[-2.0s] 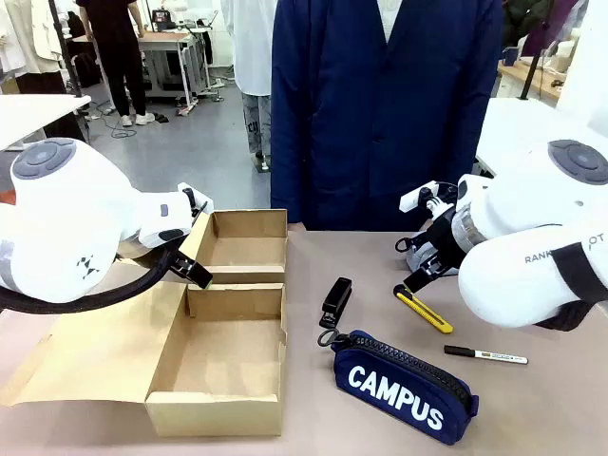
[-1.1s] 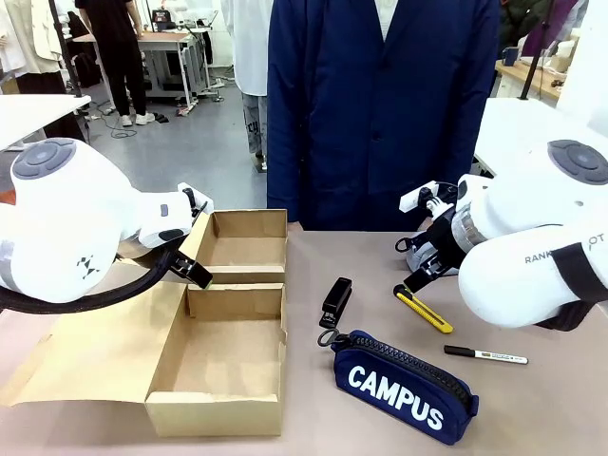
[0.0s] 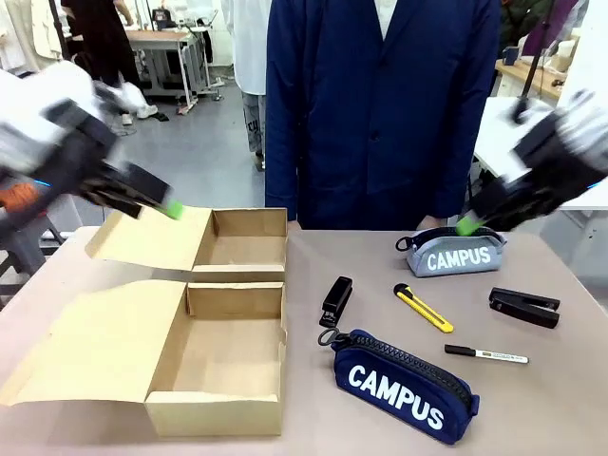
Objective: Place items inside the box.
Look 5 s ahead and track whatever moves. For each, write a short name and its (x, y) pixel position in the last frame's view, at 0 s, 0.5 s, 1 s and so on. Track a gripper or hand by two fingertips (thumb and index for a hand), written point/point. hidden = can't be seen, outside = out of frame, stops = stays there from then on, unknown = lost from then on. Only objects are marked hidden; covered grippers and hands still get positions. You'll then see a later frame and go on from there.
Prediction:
black stapler: (524, 308) (524, 308) (524, 308) (524, 308) (524, 308) (518, 297) (462, 243) (326, 196) (288, 219) (251, 243) (236, 253)
hand on the left: (300, 239)/(293, 251) (301, 239)/(294, 251) (303, 240)/(295, 252) (303, 240)/(295, 252) (300, 239)/(293, 251) (305, 231)/(298, 242) (331, 200)/(326, 215) (332, 182)/(324, 208) outside outside outside
hand on the right: (417, 236)/(425, 247) (418, 236)/(426, 247) (421, 235)/(427, 246) (410, 214)/(417, 222) (494, 290)/(539, 306) (508, 306)/(544, 321) (455, 237)/(484, 256) (338, 166)/(342, 192) (363, 194)/(369, 213) (388, 222)/(396, 235) (399, 234)/(407, 245)
robot's left gripper: (182, 220)/(146, 216) outside outside stops
robot's right gripper: (497, 231)/(456, 233) outside outside outside outside/(603, 251) outside outside outside outside (548, 379)/(547, 398) (488, 400)/(474, 447)

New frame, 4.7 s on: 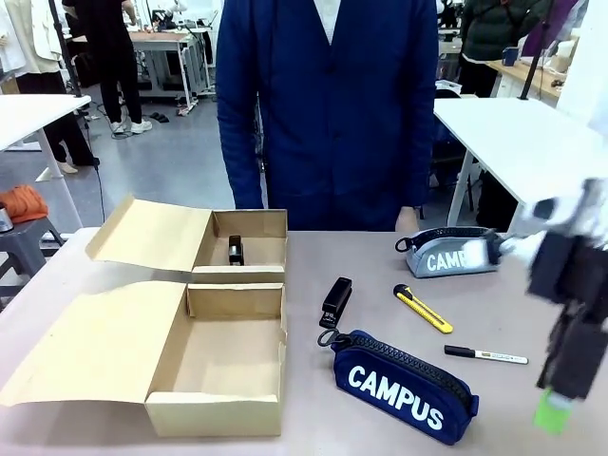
navy CAMPUS pencil case: (404, 388) (404, 388) (404, 388) (404, 388) (403, 392) (408, 390) (414, 386) (408, 378) (353, 350) (297, 321) (237, 316)
yellow utility knife: (423, 308) hidden hidden hidden hidden hidden hidden (252, 229) (240, 239) (228, 249) (220, 256)
hand on the left: outside outside outside (329, 206)/(324, 220) (389, 255)/(381, 267) (358, 250)/(348, 262) (305, 225)/(296, 240) (267, 205)/(259, 221) (288, 202)/(281, 217) (310, 199)/(304, 213) (323, 197)/(317, 210)
hand on the right: (398, 234)/(407, 244) (399, 234)/(407, 245) outside outside outside outside outside (413, 234)/(422, 245) outside outside outside
robot's right gripper: (547, 391)/(542, 421) (453, 381)/(429, 419) (410, 341)/(380, 373) (418, 387)/(400, 410) (420, 389)/(408, 405) (420, 390)/(417, 393) (424, 390)/(422, 392) (433, 385)/(431, 388) (423, 370)/(419, 369) (384, 346)/(380, 345) (218, 319)/(213, 317)

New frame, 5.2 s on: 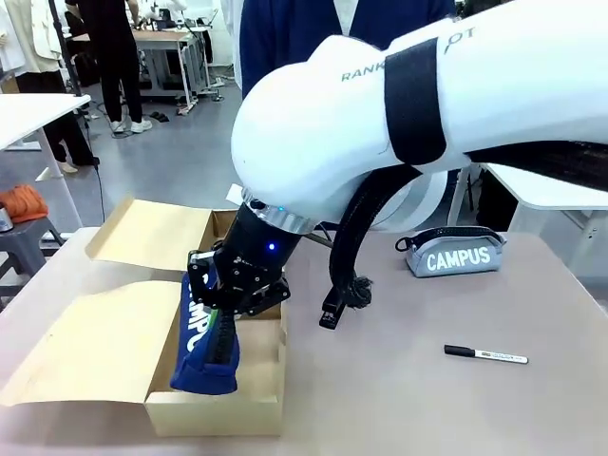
navy CAMPUS pencil case: (209, 328) (234, 338) (243, 345) (248, 347) stops
grey CAMPUS pencil case: (454, 252) (454, 252) (454, 252) (454, 252) (454, 252) (442, 244) (421, 230) (401, 217) (361, 218) (309, 228) (257, 237)
robot's right gripper: (214, 329)/(208, 327) (238, 332)/(233, 331) (246, 356)/(241, 356) (265, 356)/(221, 351) (262, 350)/(219, 345) (268, 343)/(208, 335) (272, 347)/(211, 339) (277, 359)/(215, 353) (400, 344)/(347, 328) (571, 305)/(565, 245) outside

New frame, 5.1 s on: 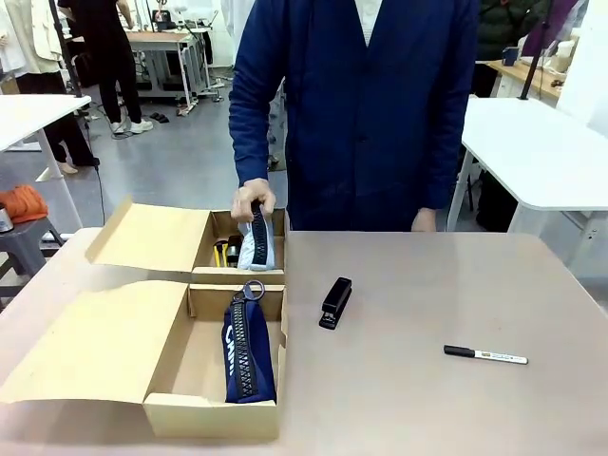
white marker with black cap: (485, 354) (485, 354) (485, 354) (485, 354) (485, 354) (485, 354) (485, 354) (485, 354) (481, 347) (473, 334) (380, 294)
hand on the left: (266, 215)/(249, 220) (283, 234)/(264, 246) (280, 219)/(262, 233) outside outside outside outside outside outside (295, 229)/(287, 240) (270, 227)/(260, 237)
hand on the right: (413, 235)/(422, 246) (408, 235)/(416, 246) (406, 235)/(414, 246) (400, 234)/(409, 245) (395, 233)/(404, 244) (389, 233)/(399, 243) (393, 225)/(402, 236) (422, 266)/(436, 283) (448, 310)/(463, 328) (461, 335)/(470, 349) outside
robot's right gripper: outside outside outside outside (454, 319)/(419, 284) (462, 319)/(425, 285) (402, 326)/(338, 314) (338, 326)/(282, 323) (377, 332)/(308, 336) (430, 350)/(358, 371) (447, 351)/(374, 370)

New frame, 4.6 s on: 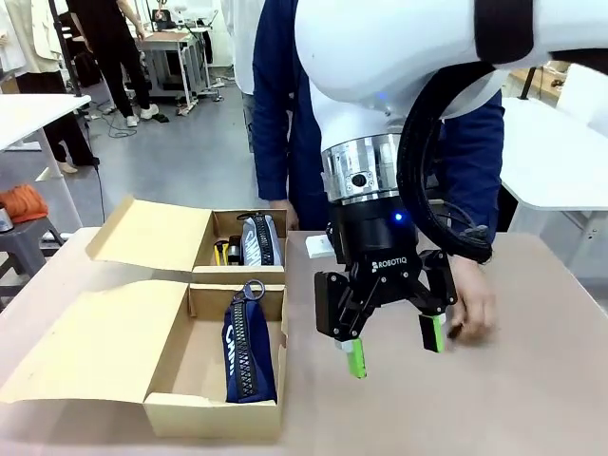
black stapler: hidden hidden (335, 303) (335, 303) (335, 303) (335, 303) (335, 303) (336, 304) (340, 306) (343, 306) (355, 305)
white marker with black cap: (469, 323) (358, 287) (247, 250) (223, 248) (220, 254) stops
hand on the left: (295, 226)/(287, 237) (264, 227)/(254, 237) (232, 229)/(220, 237) (240, 218)/(226, 228) (257, 203)/(242, 218) outside outside outside outside outside outside
hand on the right: (454, 330)/(462, 341) outside outside outside (406, 234)/(414, 245) outside outside outside outside outside outside
robot's right gripper: (430, 351)/(359, 372) (454, 348)/(380, 361) (425, 300)/(364, 288) (517, 358)/(450, 332) (473, 337)/(411, 302) (346, 293)/(300, 267) (355, 304)/(310, 280) (363, 317)/(328, 296) (352, 317)/(329, 303) (347, 315)/(334, 307) (348, 309)/(335, 301)

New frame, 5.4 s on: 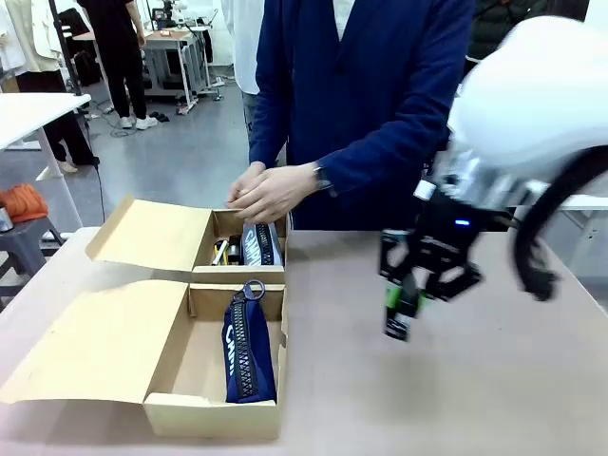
black stapler: (403, 307) (506, 304) (477, 292) (460, 285) (485, 295) (482, 310) (373, 316) (217, 317) (206, 366) (196, 351) (200, 368)
cardboard box with hinged lid: (211, 242) (211, 242) (231, 237) (240, 239) (241, 245) stops
hand on the left: (231, 199)/(236, 208) (198, 185)/(188, 205) (221, 153)/(200, 181) (261, 174)/(243, 187) (285, 204)/(274, 205) (287, 206)/(279, 214) outside outside outside outside outside
hand on the right: (240, 193)/(228, 206) (171, 222)/(155, 259) (217, 190)/(181, 236) (258, 214)/(243, 242) (275, 243)/(282, 256) (280, 252)/(287, 258) (323, 245)/(331, 251) (392, 228)/(402, 239) outside outside outside
robot's right gripper: (397, 309)/(379, 300) (517, 320)/(506, 304) (510, 320)/(499, 304) (415, 302)/(402, 288) (502, 311)/(489, 298) (496, 328)/(481, 316) (407, 322)/(387, 310) (229, 319)/(206, 313) (214, 368)/(194, 368) (204, 355)/(184, 354) (221, 352)/(169, 349)

